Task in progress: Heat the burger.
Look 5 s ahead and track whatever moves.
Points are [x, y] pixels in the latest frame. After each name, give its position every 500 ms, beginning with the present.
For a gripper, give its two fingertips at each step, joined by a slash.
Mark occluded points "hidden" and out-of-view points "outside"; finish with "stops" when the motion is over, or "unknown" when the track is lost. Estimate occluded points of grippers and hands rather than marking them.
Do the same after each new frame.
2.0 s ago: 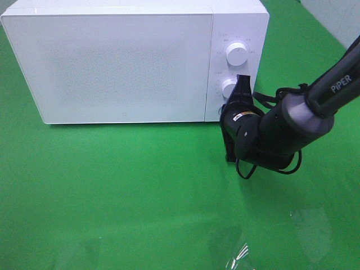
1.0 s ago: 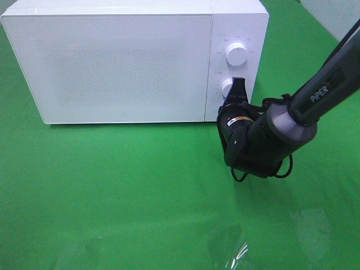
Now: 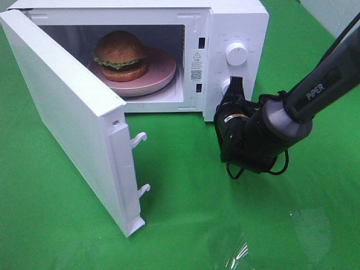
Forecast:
right gripper: [224, 108]/[224, 111] [224, 110]/[224, 113] [222, 114]/[223, 118] [218, 126]/[216, 127] [264, 143]/[260, 144] [299, 143]/[295, 145] [284, 136]/[282, 138] [279, 129]/[278, 131] [259, 119]/[258, 132] [220, 102]/[220, 131] [191, 89]/[193, 119]

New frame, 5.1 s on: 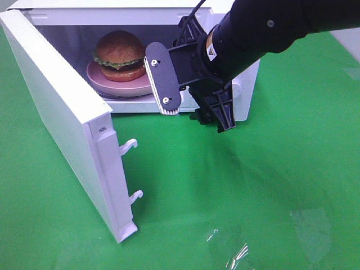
pink plate: [132, 71] [132, 71] [132, 71] [132, 71] [132, 71] [132, 71] [132, 71] [133, 73] [135, 76] [137, 79] [135, 81]
burger with lettuce: [120, 56] [120, 56] [120, 56] [120, 56] [120, 56] [120, 56] [120, 56] [123, 58] [126, 60] [129, 62] [126, 63]
right gripper: [187, 88]/[190, 118] [171, 84]/[174, 114] [156, 80]/[158, 108] [147, 77]/[150, 105] [144, 73]/[145, 100] [144, 74]/[146, 96] [144, 80]/[145, 90] [146, 85]/[146, 90] [148, 88]/[148, 93] [150, 91]/[151, 96] [152, 94]/[152, 99]

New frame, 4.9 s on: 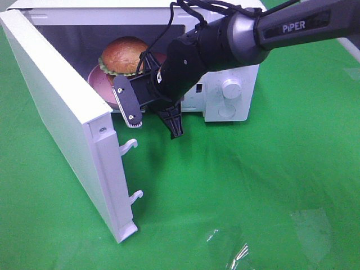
pink plate: [136, 81] [133, 82] [136, 85] [153, 95] [175, 101] [205, 111] [245, 120] [305, 122] hidden hidden hidden
burger with lettuce: [127, 64] [122, 63] [122, 67] [138, 76] [161, 79] [189, 88] [231, 93] [294, 92] hidden hidden hidden
right gripper: [151, 94]/[152, 98] [154, 95]/[155, 100] [160, 98]/[161, 103] [182, 109]/[183, 113] [207, 116]/[209, 121] [241, 128]/[243, 133] [289, 139]/[290, 145] [347, 141]/[348, 146] outside outside outside

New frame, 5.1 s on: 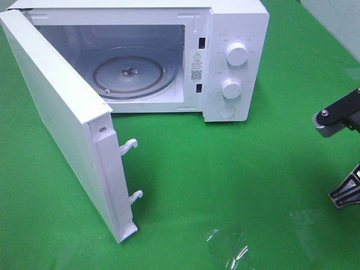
right gripper: outside [359, 194]/[359, 199] [342, 192]/[338, 196] [333, 195]/[327, 199] [319, 183]/[305, 187] [318, 159]/[292, 164] [316, 137]/[286, 142] [322, 143]/[296, 145] [357, 169]/[333, 169] outside outside

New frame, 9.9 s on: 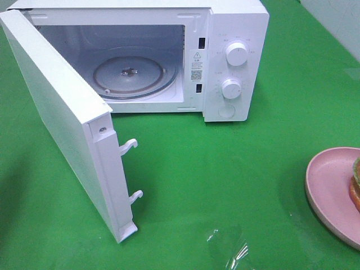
white microwave door: [70, 115] [70, 115] [76, 111] [92, 101] [104, 88] [113, 72] [113, 71] stops
left gripper: outside outside [14, 87]/[24, 114] [49, 86]/[62, 115] [86, 79]/[101, 106] [125, 67]/[141, 92] [150, 65]/[166, 88] [168, 61]/[184, 84] [170, 84]/[184, 101] [165, 124]/[175, 132] [160, 165]/[167, 163]

